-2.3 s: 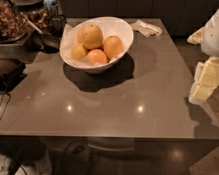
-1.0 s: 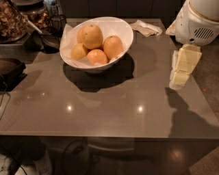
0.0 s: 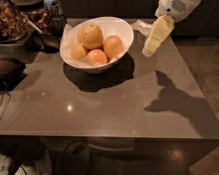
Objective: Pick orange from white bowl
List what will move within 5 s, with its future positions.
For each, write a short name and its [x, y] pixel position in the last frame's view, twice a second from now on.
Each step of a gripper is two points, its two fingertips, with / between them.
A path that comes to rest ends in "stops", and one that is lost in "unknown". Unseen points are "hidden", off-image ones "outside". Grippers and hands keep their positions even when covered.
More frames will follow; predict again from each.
robot gripper with yellow fingers: [146, 55]/[155, 15] [139, 51]/[149, 13] [118, 42]/[129, 8] [114, 41]/[125, 7] [105, 39]/[117, 6] [98, 37]/[111, 6] [95, 38]/[107, 7] [91, 37]/[101, 7] [88, 38]/[97, 9] [87, 40]/[95, 13] [86, 42]/[93, 16]

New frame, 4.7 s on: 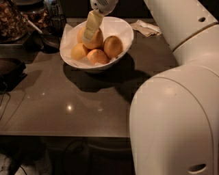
large orange: [92, 37] [92, 37] [92, 37] [93, 37] [92, 37] [91, 35] [91, 30] [91, 31] [92, 30] [93, 32] [93, 36]
robot gripper with yellow fingers: [86, 41]/[94, 14] [86, 43]/[93, 17] [87, 45]/[93, 20] [87, 48]/[93, 25] [87, 47]/[91, 30] [86, 46]/[91, 28] [87, 41]/[91, 23] [86, 43]/[91, 23] [87, 43]/[91, 23] [87, 44]/[92, 24] [86, 48]/[91, 27]

